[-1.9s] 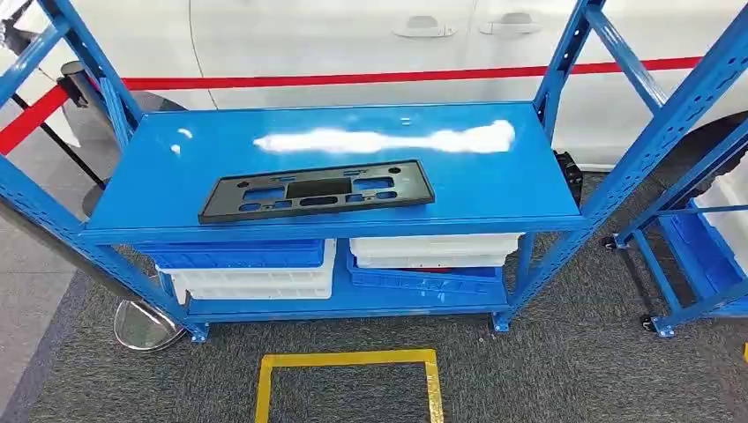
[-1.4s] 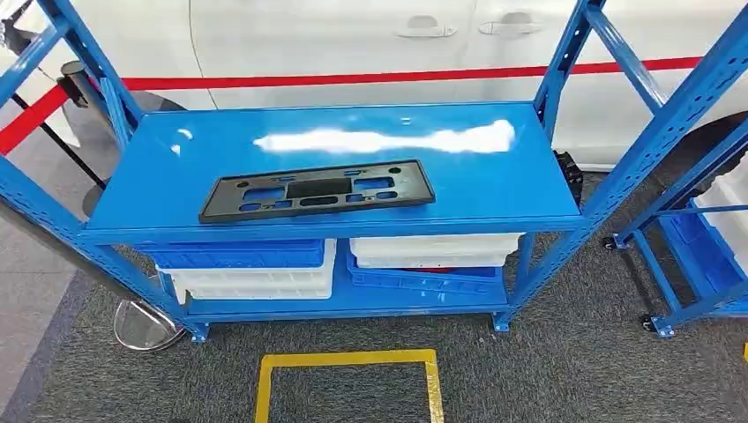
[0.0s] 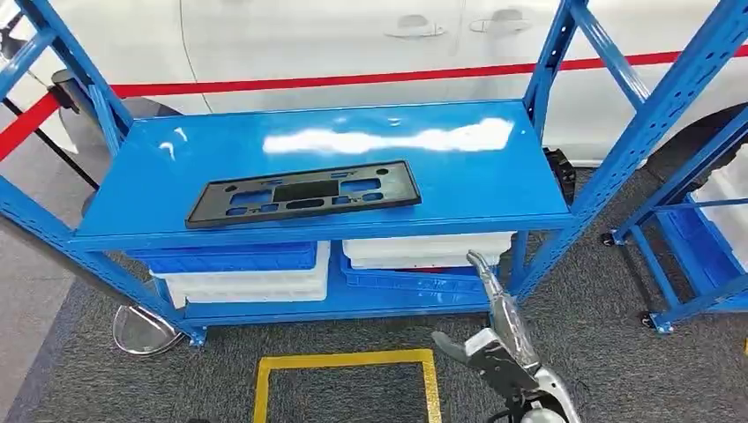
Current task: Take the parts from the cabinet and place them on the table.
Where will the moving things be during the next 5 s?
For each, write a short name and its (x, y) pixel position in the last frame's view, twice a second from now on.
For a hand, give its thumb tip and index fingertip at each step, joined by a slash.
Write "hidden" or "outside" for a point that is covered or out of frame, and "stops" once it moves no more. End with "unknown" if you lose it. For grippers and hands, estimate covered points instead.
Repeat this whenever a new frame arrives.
black license plate holder: (306, 193) (324, 192) (326, 196) (330, 202) (320, 230) (321, 265) (315, 292) (313, 292) (301, 293) (300, 305) (284, 313)
right robot hand: (435, 335)/(471, 254) (407, 319)/(423, 235) (372, 324)/(363, 250) (342, 330)/(312, 269) (330, 340)/(299, 295) (337, 347)/(308, 297) (342, 357)/(315, 294) (336, 338)/(319, 269) (328, 322)/(318, 250) (332, 324)/(320, 253) (338, 322)/(326, 254)

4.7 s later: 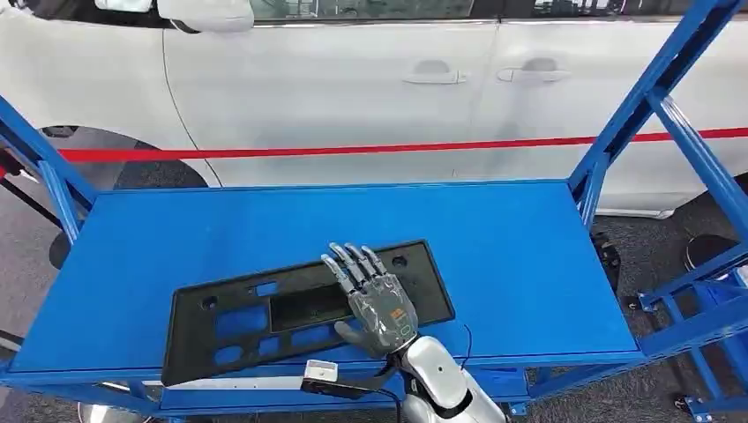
black license plate holder: (306, 310) (289, 314) (292, 314) (279, 313) (275, 312) (272, 311) (293, 308) (272, 307) (274, 306) (273, 307) (347, 295)
right robot hand: (337, 326)/(324, 257) (338, 326)/(326, 256) (336, 338)/(325, 266) (332, 355)/(324, 280) (333, 362)/(321, 289) (337, 366)/(317, 297) (348, 360)/(327, 294) (339, 310)/(316, 256) (342, 310)/(324, 280) (343, 309)/(325, 288) (366, 301)/(358, 282)

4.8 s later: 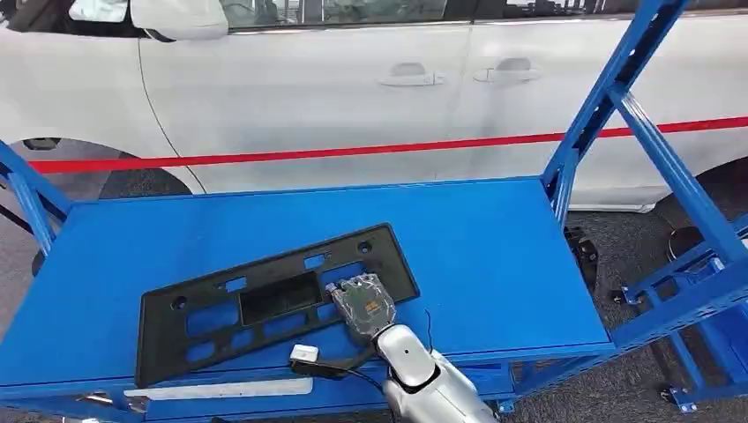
black license plate holder: (277, 303) (453, 284) (595, 274) (602, 298) (608, 318) (608, 324) (599, 330) (582, 351) (582, 381) (577, 379) (602, 386)
right robot hand: (345, 307)/(328, 287) (399, 291)/(403, 273) (444, 283)/(465, 267) (454, 310)/(474, 293) (462, 332)/(482, 314) (464, 337)/(484, 319) (467, 348)/(486, 330) (472, 375)/(490, 355) (479, 400)/(498, 381) (476, 398)/(494, 381) (492, 404)/(513, 389)

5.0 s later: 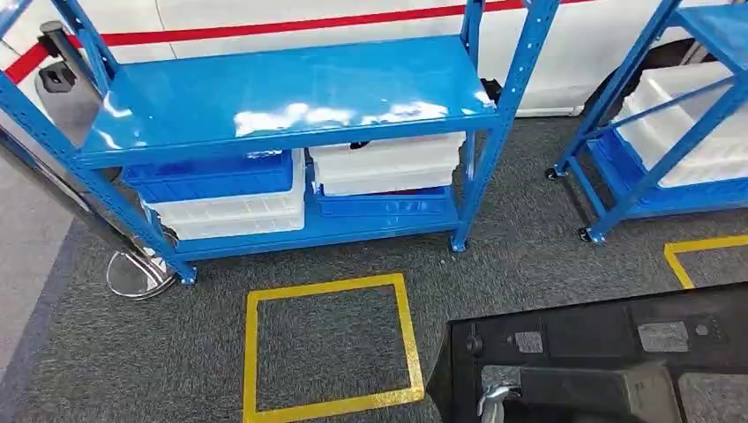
black license plate holder: (602, 386) (605, 390) (596, 384) (587, 379) (571, 370) (562, 366) (555, 359) (516, 323) (485, 298) (496, 312) (503, 330)
right robot hand: (492, 404)/(513, 389) (497, 409)/(517, 395) (490, 405)/(510, 390) (484, 401)/(504, 384) (474, 396)/(492, 379) (468, 396)/(486, 380) (463, 390)/(481, 375) (439, 370)/(451, 355) (418, 356)/(425, 339) (418, 361)/(427, 346) (427, 374)/(436, 358)
left robot hand: outside outside outside outside outside outside outside outside (316, 329)/(326, 308) (326, 341)/(338, 324) (331, 354)/(344, 338)

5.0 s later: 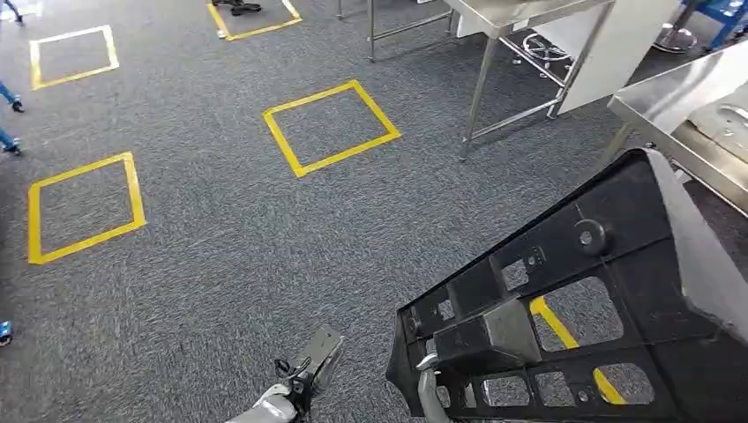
black license plate holder: (503, 330) (517, 354) (505, 346) (503, 348) (482, 340) (470, 338) (473, 342) (487, 352) (502, 360) (507, 360) (500, 361)
right robot hand: (427, 374)/(436, 358) (436, 396)/(446, 380) (430, 389)/(441, 373) (430, 391)/(441, 375) (413, 394)/(420, 377) (405, 398)/(411, 380) (407, 400)/(413, 383) (416, 404)/(422, 387) (428, 406)/(435, 390) (437, 404)/(442, 387) (439, 404)/(438, 389)
left robot hand: (331, 354)/(344, 338) (208, 367)/(217, 345) (219, 311)/(229, 284) (222, 313)/(236, 285) (237, 318)/(252, 289) (238, 319)/(253, 294) (185, 351)/(188, 326) (155, 380)/(153, 353) (174, 391)/(180, 366) (195, 400)/(210, 374) (195, 402)/(209, 377)

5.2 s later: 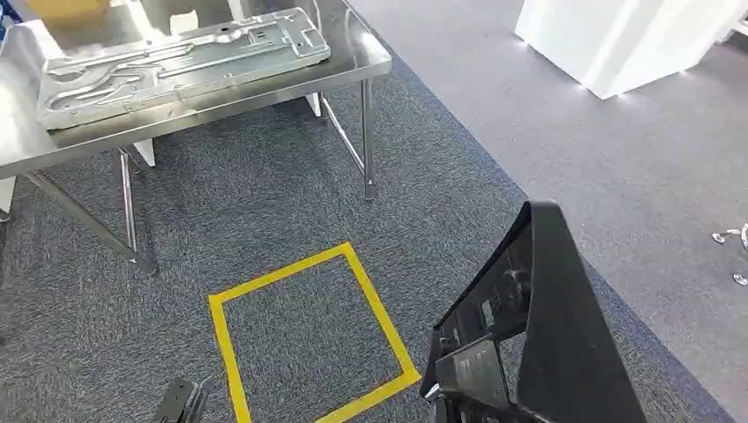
black license plate holder: (497, 362) (484, 358) (482, 358) (476, 358) (474, 356) (482, 350) (490, 344) (499, 324) (512, 249) (477, 244) (470, 248)
right robot hand: (439, 403)/(435, 389) (441, 405)/(434, 391) (435, 407)/(428, 394) (433, 406)/(426, 392) (437, 405)/(432, 390) (464, 400)/(468, 380) (492, 395)/(504, 371) (523, 375)/(540, 346) (564, 291)/(574, 257) (540, 276)/(534, 241) (533, 276)/(524, 241)

